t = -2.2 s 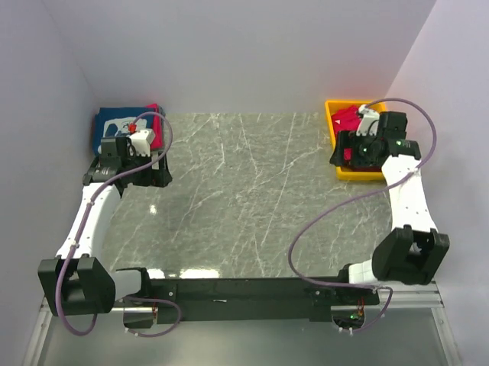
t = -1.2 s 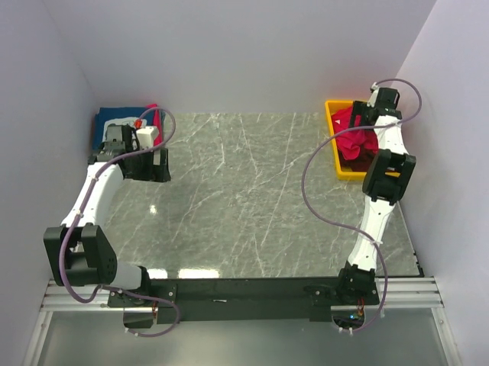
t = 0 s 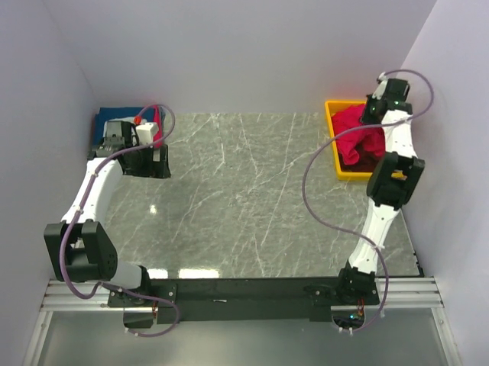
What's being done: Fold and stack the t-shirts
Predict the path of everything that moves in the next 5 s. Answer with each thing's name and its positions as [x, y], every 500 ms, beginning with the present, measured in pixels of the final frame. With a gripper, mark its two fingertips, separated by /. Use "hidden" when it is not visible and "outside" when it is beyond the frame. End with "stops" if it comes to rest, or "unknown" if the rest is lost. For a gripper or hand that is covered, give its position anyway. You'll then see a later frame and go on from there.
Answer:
red t-shirt: [362, 132] [359, 103] [305, 122] [256, 196] [239, 223] [239, 223] [240, 223] [240, 223] [239, 217] [235, 214] [230, 215]
robot's left gripper: [146, 173]/[170, 175] [149, 167]/[172, 168] [146, 154]/[168, 153] [145, 157]/[164, 158] [201, 217]/[209, 234] [199, 220]/[203, 224] [176, 194]/[182, 199] [223, 200]/[229, 208] [225, 208]/[225, 208] [172, 201]/[172, 201] [155, 198]/[164, 202]
robot's right gripper: [359, 120]/[359, 120] [377, 56]/[377, 56] [315, 74]/[315, 74] [258, 158]/[272, 141] [277, 181]/[290, 175] [285, 191]/[296, 186] [295, 189]/[295, 189] [295, 187]/[295, 187] [301, 188]/[301, 188] [310, 186]/[310, 186] [299, 184]/[299, 184]

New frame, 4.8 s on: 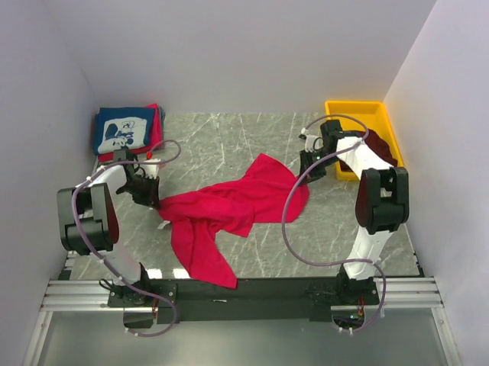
robot's left gripper: [160, 207]/[160, 207] [197, 179]/[203, 191] [244, 207]/[245, 218] [255, 203]/[255, 211] [251, 210]/[251, 217] [246, 211]/[246, 211] [205, 178]/[205, 178] [186, 173]/[186, 173] [185, 174]/[185, 174] [185, 175]/[185, 175] [184, 178]/[184, 178]
robot's right gripper: [298, 185]/[298, 185] [299, 184]/[299, 184] [299, 188]/[299, 188] [298, 189]/[298, 189] [299, 191]/[299, 191] [301, 199]/[301, 199] [297, 174]/[297, 174] [295, 172]/[305, 173] [291, 186]/[301, 190] [320, 187]/[320, 187] [276, 186]/[291, 181]

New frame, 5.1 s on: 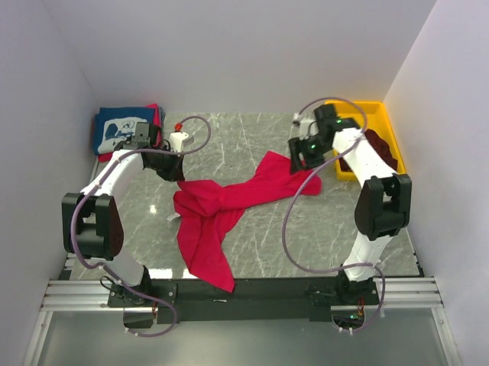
red t-shirt: [233, 208] [232, 208] [220, 206] [212, 205] [212, 205] [221, 211] [219, 213] [219, 213] [219, 213] [219, 213] [216, 190]
robot's left gripper: [184, 179]/[184, 179] [177, 179]/[177, 179] [145, 178]/[145, 178] [144, 182]/[144, 182] [145, 182]/[145, 182] [138, 179]/[138, 179] [138, 176]/[138, 176] [140, 176]/[140, 176] [141, 179]/[141, 179] [142, 179]/[142, 179] [132, 144]/[132, 144]
robot's right gripper: [290, 174]/[302, 170] [320, 176]/[327, 173] [319, 183]/[324, 181] [291, 202]/[302, 195] [288, 185]/[288, 185] [314, 203]/[314, 203] [288, 173]/[293, 160] [288, 174]/[298, 170] [279, 177]/[293, 175] [285, 181]/[285, 181] [309, 139]/[309, 139]

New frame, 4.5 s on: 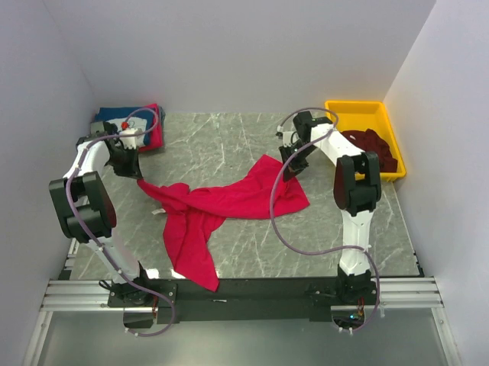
red t-shirt: [219, 213] [216, 188] [213, 164] [238, 178] [263, 193] [248, 207] [237, 214] [236, 206] [243, 206] [246, 211] [245, 216]
robot's left gripper: [141, 177]/[141, 177] [131, 142]/[131, 142] [110, 99]/[110, 99] [65, 87]/[65, 87] [30, 94]/[30, 94] [115, 133]/[115, 133] [144, 157]/[144, 157] [144, 142]/[144, 142] [176, 161]/[176, 161] [203, 195]/[203, 195] [175, 195]/[187, 199]
robot's right gripper: [285, 181]/[285, 181] [310, 136]/[310, 136] [327, 97]/[327, 97] [406, 95]/[406, 95] [475, 101]/[475, 101] [347, 94]/[347, 94] [310, 120]/[310, 120] [301, 110]/[301, 110] [308, 109]/[308, 109] [311, 113]/[311, 113] [312, 129]/[312, 129]

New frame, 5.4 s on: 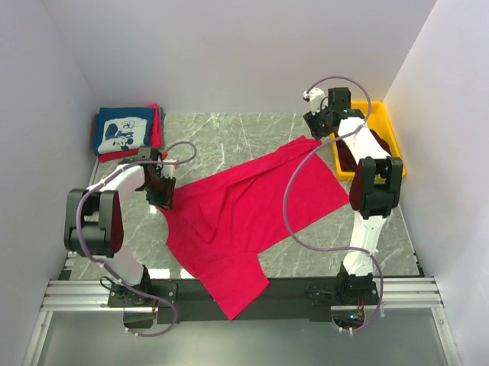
red t-shirt: [246, 217] [240, 217] [227, 217] [226, 215] [226, 214] stops
robot's left gripper: [167, 208]/[172, 209] [155, 198]/[156, 198] [141, 188]/[148, 188] [157, 210]/[162, 211] [148, 206]/[151, 207] [163, 188]/[172, 193] [171, 200]/[182, 205] [172, 201]/[184, 207] [173, 200]/[185, 205] [171, 207]/[182, 212] [167, 196]/[167, 196]
robot's right gripper: [312, 136]/[321, 130] [308, 184]/[311, 182] [296, 215]/[298, 213] [302, 225]/[304, 223] [298, 211]/[302, 209] [309, 169]/[316, 165] [313, 173]/[324, 165] [320, 177]/[325, 172] [323, 172]/[323, 172] [320, 168]/[320, 168] [318, 163]/[318, 163]

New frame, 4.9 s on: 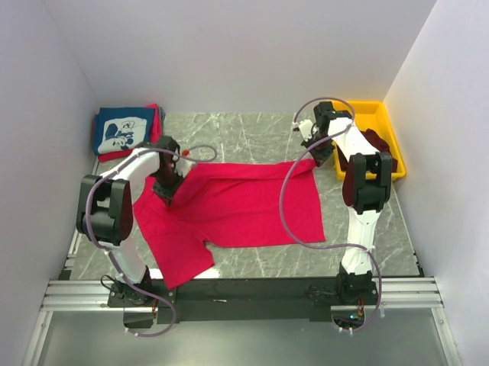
red t-shirt: [225, 213] [225, 198] [228, 187] [228, 196] [228, 206] stops
robot's left gripper: [169, 204]/[169, 204] [146, 136]/[146, 136] [140, 108]/[140, 108] [140, 132]/[140, 132] [144, 162]/[144, 162] [151, 200]/[151, 200] [155, 204]/[155, 204] [156, 206]/[158, 207] [152, 166]/[159, 168] [150, 175]/[159, 175] [159, 202]/[169, 203]
robot's right gripper: [319, 166]/[319, 166] [317, 132]/[317, 132] [316, 122]/[316, 122] [316, 131]/[316, 131] [318, 140]/[318, 140] [318, 161]/[318, 161] [319, 171]/[319, 171] [318, 175]/[321, 173] [313, 156]/[318, 153] [300, 168]/[304, 166] [298, 169]/[302, 167]

